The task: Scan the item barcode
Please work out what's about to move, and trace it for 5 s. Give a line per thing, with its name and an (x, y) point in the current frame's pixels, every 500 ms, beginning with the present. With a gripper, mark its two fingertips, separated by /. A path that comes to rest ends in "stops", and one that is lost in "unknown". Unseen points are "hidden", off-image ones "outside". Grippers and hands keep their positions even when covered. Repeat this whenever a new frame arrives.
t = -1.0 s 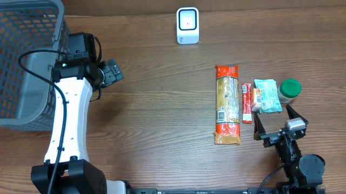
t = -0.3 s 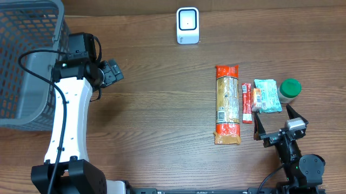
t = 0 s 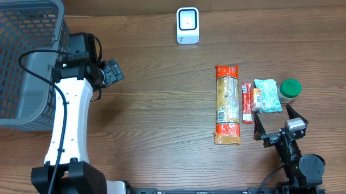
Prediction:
robot's left gripper: (91, 87)/(116, 74) (70, 87)/(101, 70) (64, 103)/(97, 87) (90, 138)/(117, 125) (82, 108)/(114, 105) (94, 106)/(124, 106) (108, 115)/(134, 113) stops

